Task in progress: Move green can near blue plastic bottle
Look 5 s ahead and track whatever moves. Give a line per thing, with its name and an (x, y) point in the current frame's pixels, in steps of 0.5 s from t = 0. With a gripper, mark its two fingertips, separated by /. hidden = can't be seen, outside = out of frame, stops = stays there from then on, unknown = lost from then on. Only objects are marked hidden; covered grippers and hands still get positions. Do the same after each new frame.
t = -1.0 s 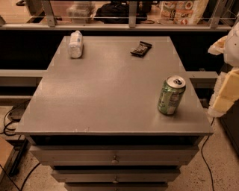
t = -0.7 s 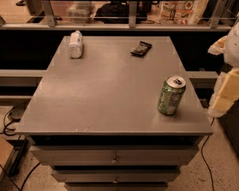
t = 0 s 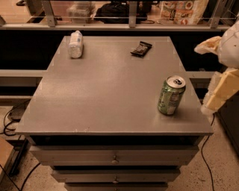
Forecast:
green soda can: (171, 95) (171, 95) (171, 95) (171, 95) (171, 95) (169, 89) (168, 72) (162, 71) (149, 67) (134, 60) (126, 56)
robot gripper with yellow fingers: (204, 111)/(195, 50) (202, 111)/(192, 50) (194, 113)/(186, 57) (181, 115)/(179, 66) (168, 110)/(167, 78) (163, 99)/(167, 73) (161, 81)/(166, 56) (155, 79)/(160, 55) (142, 74)/(147, 51) (127, 66)/(133, 46) (118, 61)/(125, 43)

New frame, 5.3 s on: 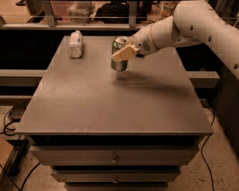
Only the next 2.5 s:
green soda can: (120, 54) (114, 48) (108, 43) (102, 43) (97, 44) (93, 44)
robot gripper with yellow fingers: (113, 57)/(119, 41) (107, 51)/(113, 36) (101, 46)/(108, 32) (95, 46)/(102, 32) (89, 46)/(96, 33) (86, 46)/(92, 34)

